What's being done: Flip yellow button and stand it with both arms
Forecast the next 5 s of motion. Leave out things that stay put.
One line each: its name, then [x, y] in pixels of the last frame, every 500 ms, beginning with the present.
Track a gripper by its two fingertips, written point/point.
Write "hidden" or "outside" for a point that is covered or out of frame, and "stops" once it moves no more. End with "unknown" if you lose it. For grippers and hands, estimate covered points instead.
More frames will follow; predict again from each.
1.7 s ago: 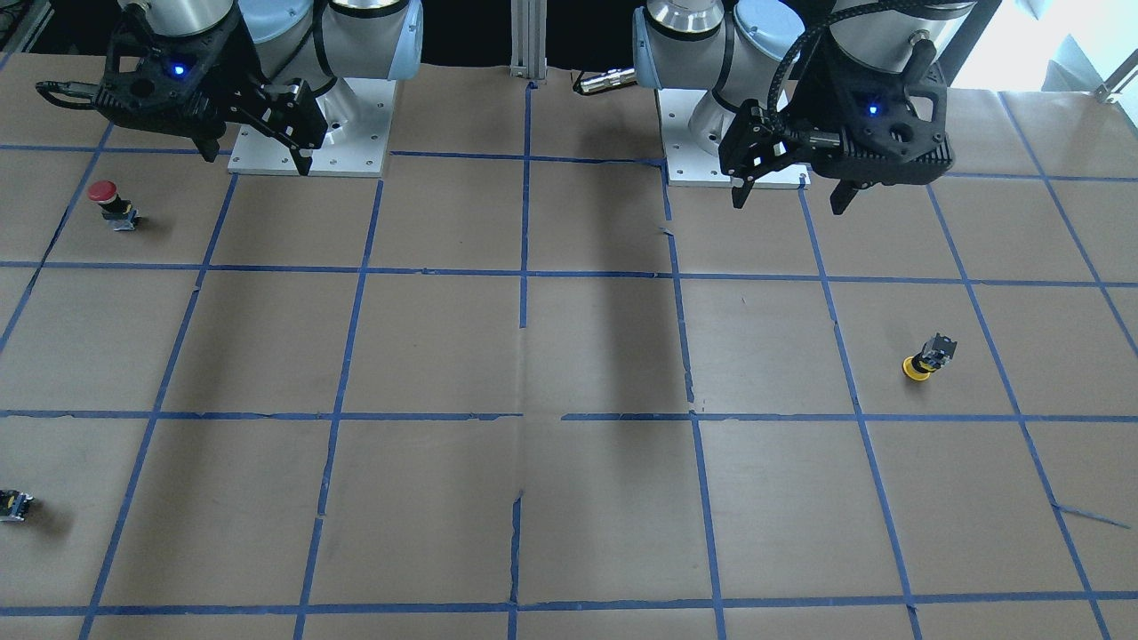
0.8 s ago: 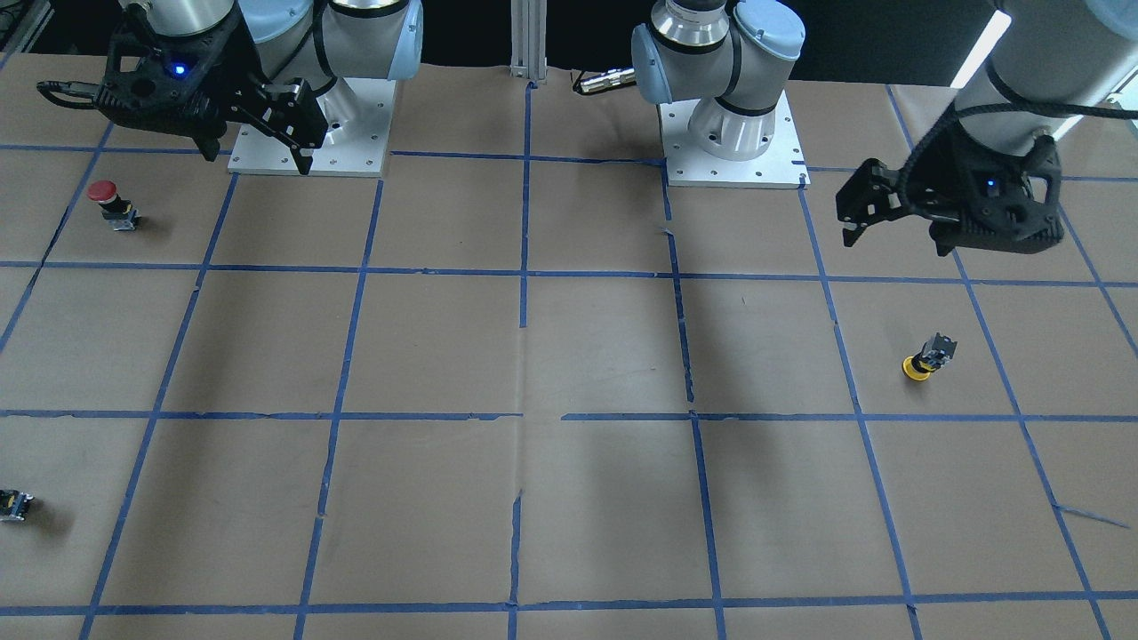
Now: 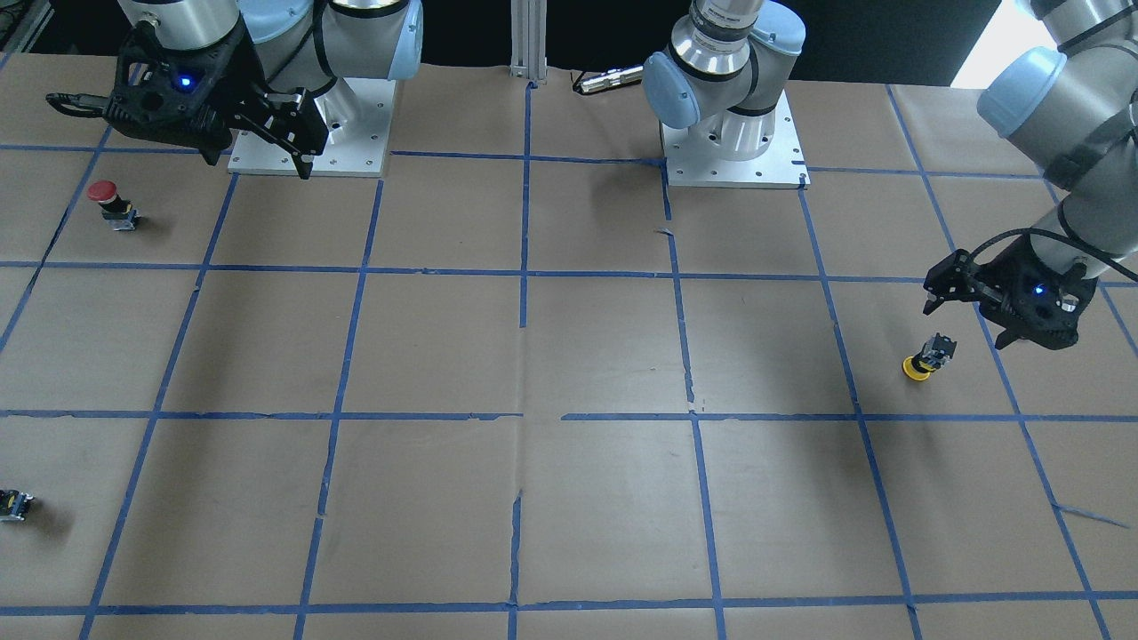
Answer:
yellow push button: [928, 357] [928, 357] [928, 357] [930, 358] [933, 360] [921, 355] [840, 322] [723, 270] [631, 206] [560, 138] [489, 70]
robot's left gripper: [993, 342]/[927, 311] [970, 358]/[915, 321] [967, 375]/[914, 339] [961, 366]/[912, 334] [956, 362]/[917, 339] [951, 357]/[931, 345] [872, 325]/[852, 312] [741, 260]/[725, 246] [610, 191]/[599, 170] [503, 79]/[498, 49] [477, 42]/[477, 7]
robot's right gripper: [303, 172]/[220, 160] [304, 173]/[220, 160] [305, 173]/[222, 161] [311, 175]/[229, 163] [312, 177]/[230, 165] [309, 187]/[227, 175] [306, 190]/[225, 176] [334, 203]/[269, 184] [325, 210]/[294, 189] [305, 195]/[308, 169] [325, 119]/[339, 100]

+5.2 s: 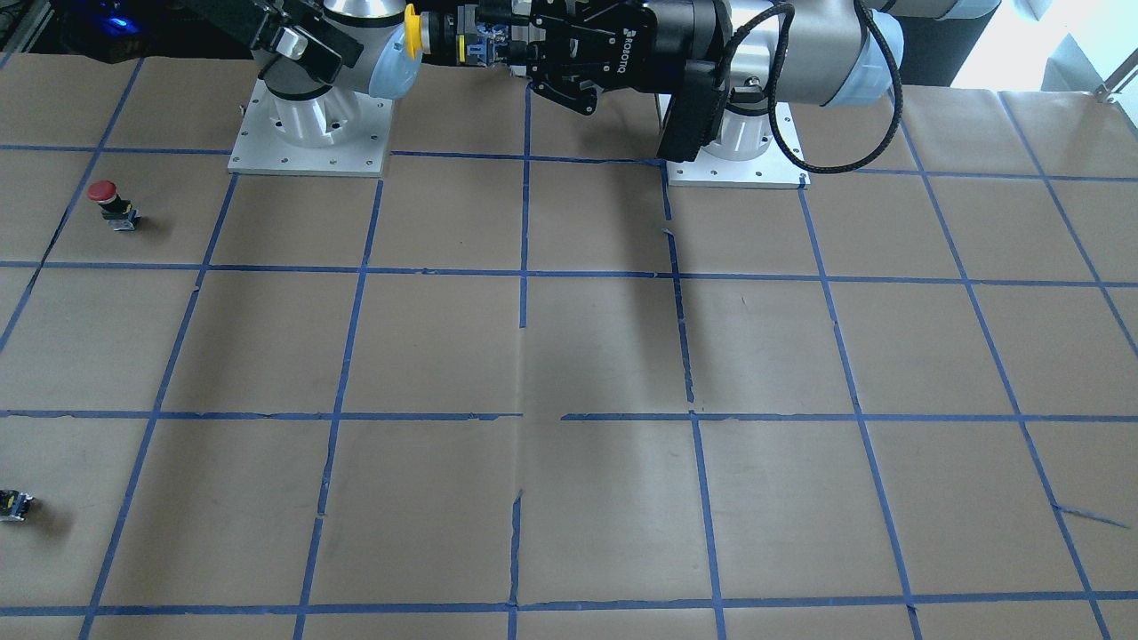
yellow push button: [455, 37] [455, 37] [455, 37] [455, 37] [455, 37] [443, 50] [427, 66] [411, 83] [344, 137] [248, 213] [145, 275]
robot's left gripper: [475, 46]/[475, 12] [474, 48]/[473, 14] [474, 47]/[473, 13] [473, 47]/[473, 12] [474, 48]/[473, 14] [474, 48]/[473, 14] [476, 56]/[475, 9] [493, 79]/outside [563, 164]/[541, 98] [687, 260]/[636, 230] [799, 262]/[725, 255]
robot's right gripper: [337, 76]/[356, 62] [385, 72]/[398, 53] [402, 61]/[414, 41] [406, 49]/[421, 30] [417, 47]/[429, 32] [427, 44]/[434, 35] [425, 43]/[432, 34] [404, 60]/[413, 52] [312, 181]/[318, 169] [263, 240]/[245, 235] [152, 271]/[125, 273]

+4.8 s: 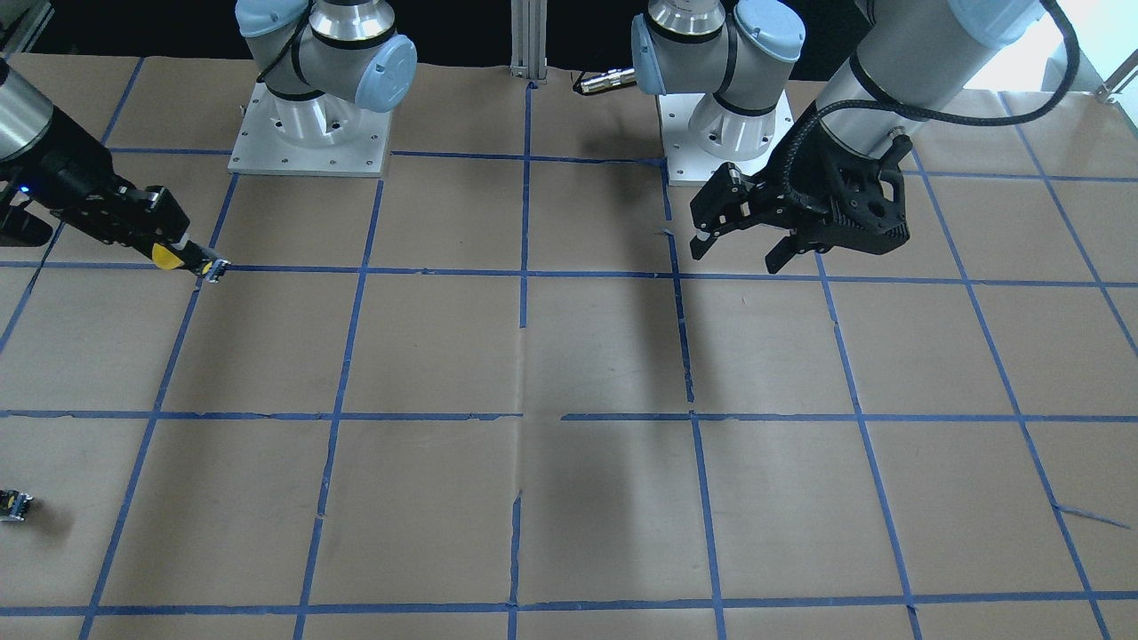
yellow push button: [187, 261] [74, 297] [46, 321] [49, 328] [58, 330] [67, 331] stops
robot's left gripper: [763, 268]/[695, 255] [826, 246]/[745, 243] [831, 223]/[743, 218] [837, 223]/[748, 219] [834, 227]/[746, 222] [837, 227]/[749, 224] [841, 229]/[752, 225] stops
robot's right gripper: [198, 258]/[172, 258] [84, 291]/[54, 296] [52, 322]/[21, 329] [69, 325]/[40, 333] [74, 326]/[45, 334] [77, 325]/[47, 334] [81, 309]/[16, 325] [68, 288]/[0, 297] [108, 232]/[33, 233] [249, 176]/[167, 170] [327, 169]/[246, 162]

